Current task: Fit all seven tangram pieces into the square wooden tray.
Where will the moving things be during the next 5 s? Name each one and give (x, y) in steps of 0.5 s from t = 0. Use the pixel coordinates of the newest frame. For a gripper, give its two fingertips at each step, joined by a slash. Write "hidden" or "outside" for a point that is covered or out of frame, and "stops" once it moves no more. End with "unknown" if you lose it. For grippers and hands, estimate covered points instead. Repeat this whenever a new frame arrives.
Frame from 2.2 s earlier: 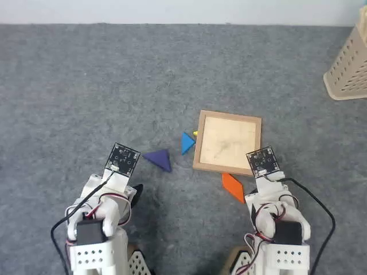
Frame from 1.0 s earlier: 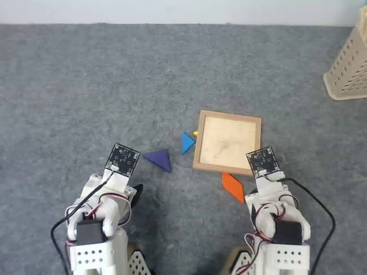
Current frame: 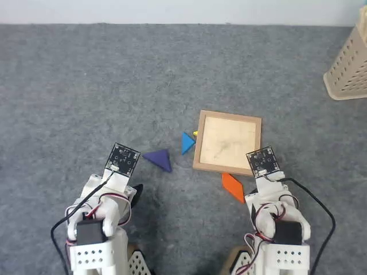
square wooden tray: (228, 143) (228, 143) (228, 143) (228, 143) (228, 143) (228, 143) (228, 143) (228, 143) (231, 143) (252, 145) (281, 148)
right gripper: (256, 191)/(252, 192) (256, 191)/(252, 192) (256, 191)/(252, 192) (256, 191)/(252, 192) (257, 188)/(252, 189) (263, 183)/(258, 184) (261, 164)/(256, 165) (252, 143)/(247, 144) (258, 141)/(253, 142) (280, 143)/(275, 143) (311, 146)/(306, 145)

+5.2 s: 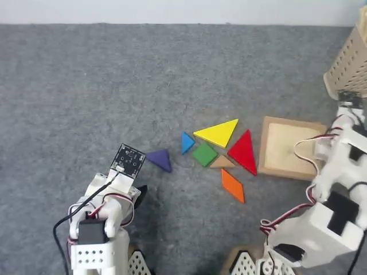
square wooden tray: (293, 149) (263, 152) (234, 154) (222, 155) stops
large yellow triangle: (218, 132) (201, 128) (183, 123) (175, 121) (175, 121) (175, 121) (175, 121) (175, 121) (174, 120) (166, 119) (152, 120)
large red triangle: (244, 152) (218, 157) (192, 161) (181, 163) stops
green square: (205, 154) (189, 165) (174, 176) (167, 180) stops
small tan triangle: (222, 163) (205, 173) (188, 184) (182, 188) stops
small blue triangle: (187, 143) (182, 142) (176, 141) (174, 141) (174, 141) (174, 141) (174, 141) (174, 141) (174, 141) (172, 142) (169, 143)
purple triangle: (160, 159) (157, 161) (155, 163) stops
left gripper: (141, 186)/(147, 186) (141, 186)/(147, 186) (141, 186)/(147, 186) (134, 184)/(139, 183) (121, 179)/(127, 179) (118, 158)/(126, 160) (155, 121)/(168, 133) (167, 113)/(181, 128) (167, 113)/(181, 131) (165, 113)/(178, 129) (157, 107)/(166, 115)
right gripper: (323, 148)/(318, 146) (293, 148)/(288, 148) (264, 148)/(259, 149) (254, 149)/(249, 150) (258, 150)/(253, 151) (263, 181)/(257, 182) (271, 193)/(265, 194) stops

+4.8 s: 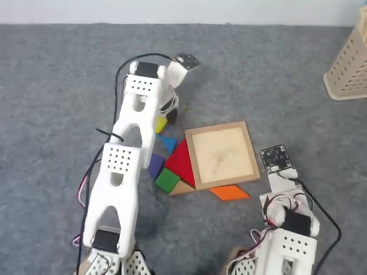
large yellow triangle: (154, 120) (150, 120) (150, 120) (150, 116) (153, 113) (153, 113) (151, 113) (149, 111) (150, 110) (150, 112) (147, 123)
left gripper: (163, 113)/(173, 123) (147, 97)/(156, 103) (141, 109)/(154, 128) (142, 113)/(152, 137) (142, 114)/(149, 136) (142, 110)/(155, 127) (144, 105)/(167, 112) (145, 105)/(171, 112) (145, 105)/(174, 108) (145, 108)/(172, 111) (143, 117)/(166, 124)

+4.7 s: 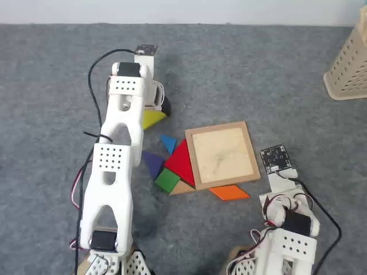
large yellow triangle: (149, 115) (146, 128) (145, 128) (144, 128) (147, 124) (147, 124) (147, 123) (149, 125) (153, 129) (155, 134) (155, 135)
small blue triangle: (169, 143) (169, 143) (169, 143) (169, 143) (169, 143) (169, 143) (169, 143) (169, 143) (169, 146) (166, 153) (166, 154)
left gripper: (144, 111)/(170, 116) (142, 121)/(163, 129) (153, 130)/(172, 138) (140, 127)/(161, 135) (139, 124)/(162, 132) (140, 121)/(166, 125) (141, 119)/(169, 119) (143, 121)/(170, 124) (148, 122)/(169, 127) (148, 116)/(167, 123) (147, 121)/(163, 134)

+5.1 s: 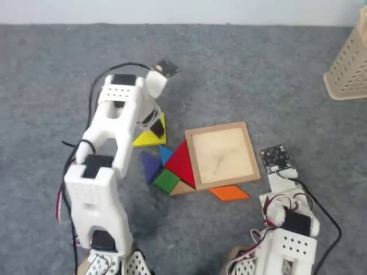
large yellow triangle: (155, 135) (154, 137) (156, 135) (158, 132) (185, 129) (225, 139) (222, 137) (214, 136) (208, 131) (211, 134) (221, 143)
left gripper: (146, 122)/(162, 137) (148, 129)/(162, 146) (150, 131)/(160, 147) (151, 129)/(156, 143) (179, 127)/(183, 141) (218, 137)/(220, 152) (216, 133)/(219, 148) (209, 128)/(212, 141) (203, 115)/(207, 126) (199, 117)/(202, 121) (214, 127)/(217, 132)

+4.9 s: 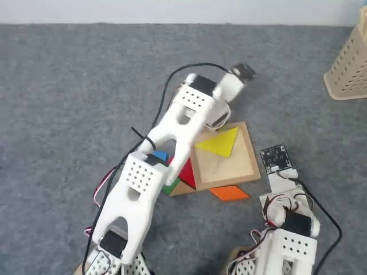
large yellow triangle: (221, 143) (221, 144) (221, 143) (221, 143) (221, 143) (221, 143) (222, 142) (223, 141) (223, 138) stops
left gripper: (213, 124)/(216, 129) (220, 136)/(222, 142) (211, 136)/(214, 141) (190, 127)/(192, 131) (136, 110)/(141, 113) (124, 152)/(129, 154) (151, 150)/(157, 153) (179, 149)/(184, 152) (198, 143)/(203, 146) (189, 133)/(194, 136) (180, 157)/(185, 160)
right gripper: (271, 193)/(266, 194) (271, 193)/(266, 194) (271, 193)/(266, 194) (271, 193)/(266, 194) (264, 194)/(259, 196) (241, 196)/(237, 199) (251, 194)/(247, 197) (261, 191)/(257, 194) (269, 190)/(264, 191) stops

